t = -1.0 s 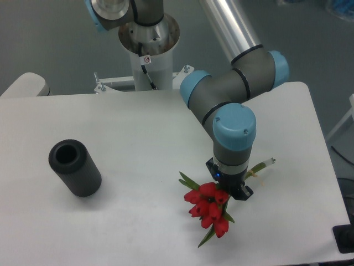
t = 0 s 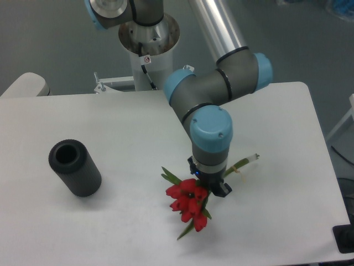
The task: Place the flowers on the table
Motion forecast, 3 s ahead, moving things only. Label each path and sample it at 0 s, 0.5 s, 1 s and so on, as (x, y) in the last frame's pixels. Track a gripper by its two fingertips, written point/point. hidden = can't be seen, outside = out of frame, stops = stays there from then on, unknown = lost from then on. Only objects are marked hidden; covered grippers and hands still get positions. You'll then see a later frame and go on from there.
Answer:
red tulip bouquet: (199, 195) (183, 181) (177, 179) (175, 185) stops
gripper: (211, 190)/(211, 190) (192, 173)/(192, 173) (189, 171)/(185, 166) (197, 181)/(178, 158) (213, 183)/(193, 160) (253, 199)/(230, 175) (273, 207)/(250, 183)

